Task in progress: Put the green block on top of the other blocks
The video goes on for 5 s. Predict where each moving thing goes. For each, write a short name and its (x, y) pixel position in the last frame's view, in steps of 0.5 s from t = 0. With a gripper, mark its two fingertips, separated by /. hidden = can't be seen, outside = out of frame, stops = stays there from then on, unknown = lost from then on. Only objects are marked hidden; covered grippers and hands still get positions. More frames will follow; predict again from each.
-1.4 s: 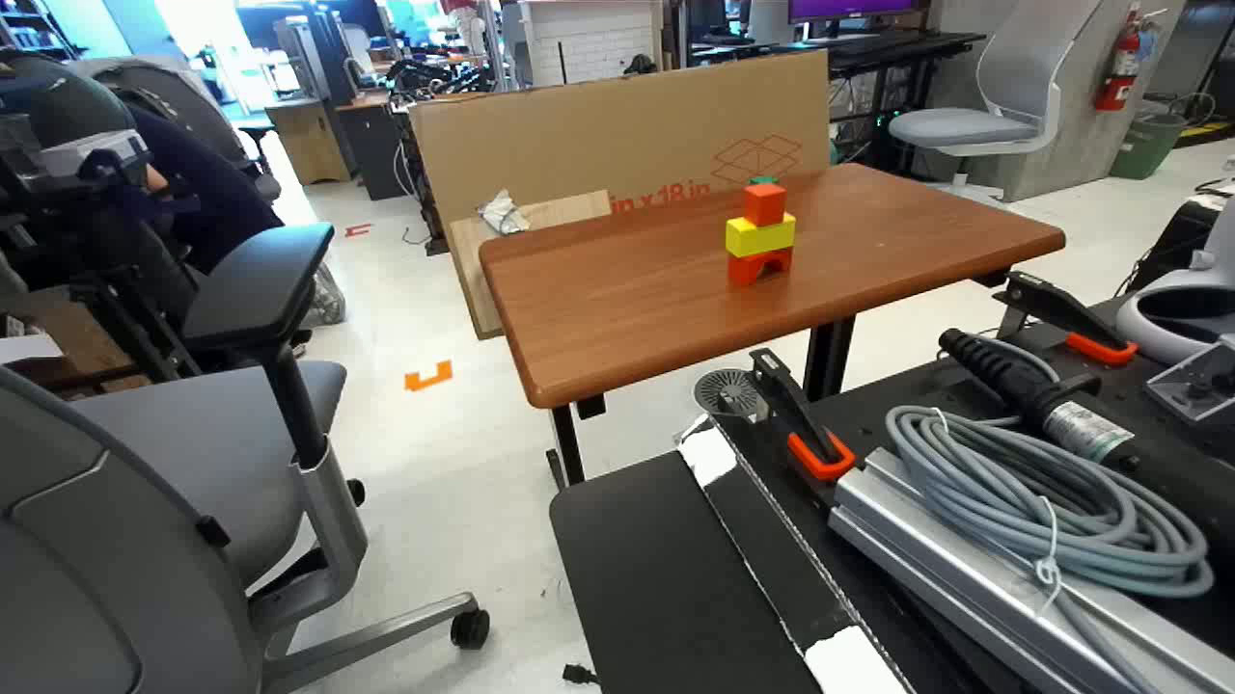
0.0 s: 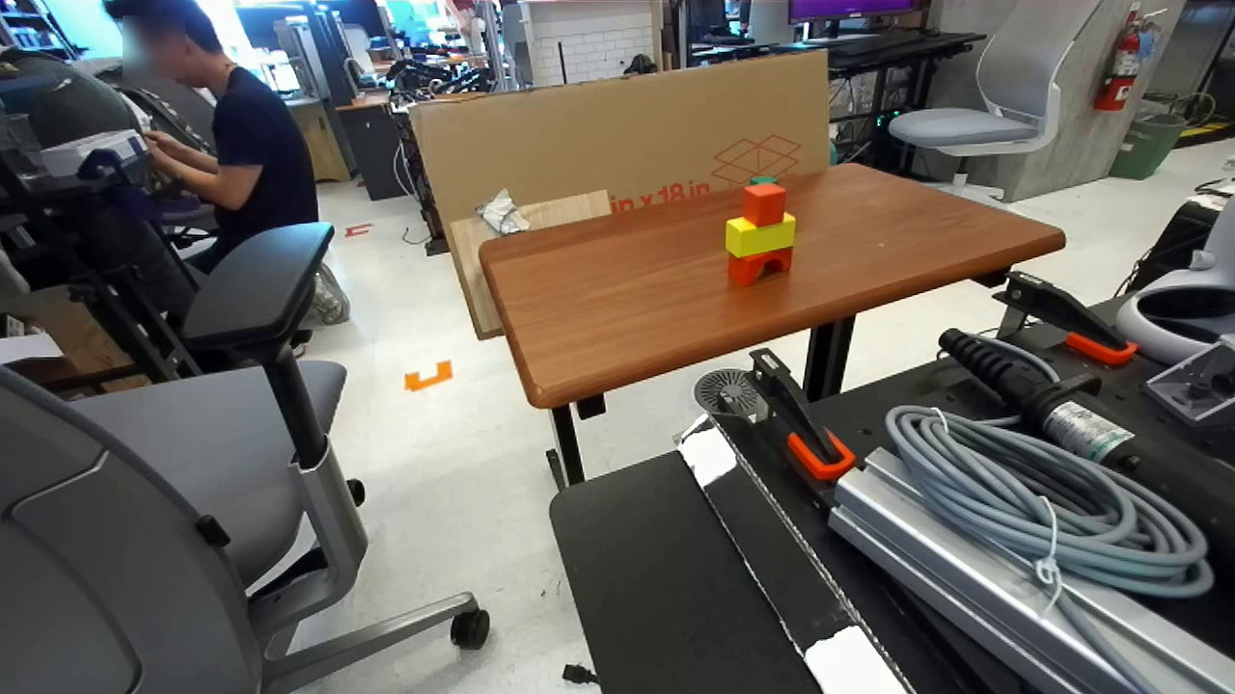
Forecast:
green block: (760, 189) (760, 189) (760, 189) (760, 189) (760, 189) (760, 189) (760, 189) (760, 189) (760, 189) (759, 189) (753, 160)
robot gripper: outside outside outside (830, 102)/(899, 91) (797, 121)/(865, 110) (762, 142)/(829, 131) (731, 164)/(797, 150) (732, 177)/(792, 165) (736, 185)/(778, 178) (743, 188)/(771, 183) (739, 159)/(764, 153)

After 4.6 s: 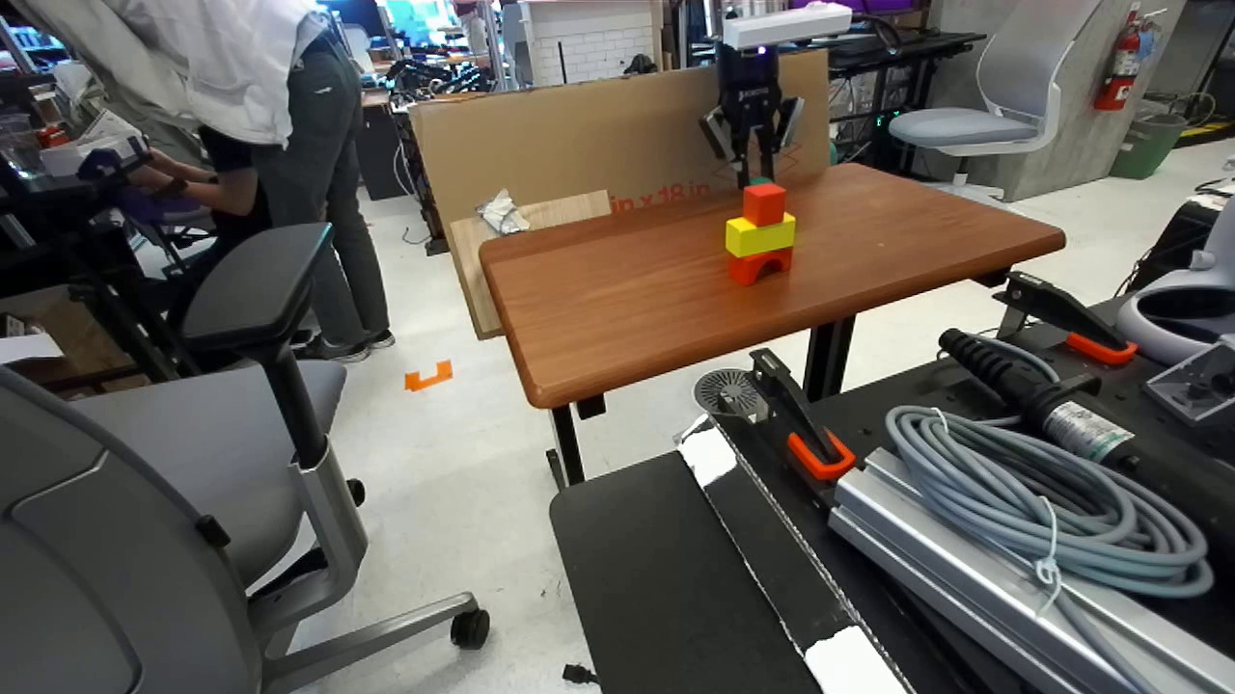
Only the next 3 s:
green block: (758, 189) (751, 153) (757, 98) (752, 98) (739, 132) (748, 157) (767, 170)
robot gripper: (745, 189)/(770, 183) (738, 151)/(763, 145) (741, 96)/(771, 89) (730, 97)/(767, 87) (718, 128)/(756, 120) (727, 153)/(765, 145) (746, 166)/(785, 158)

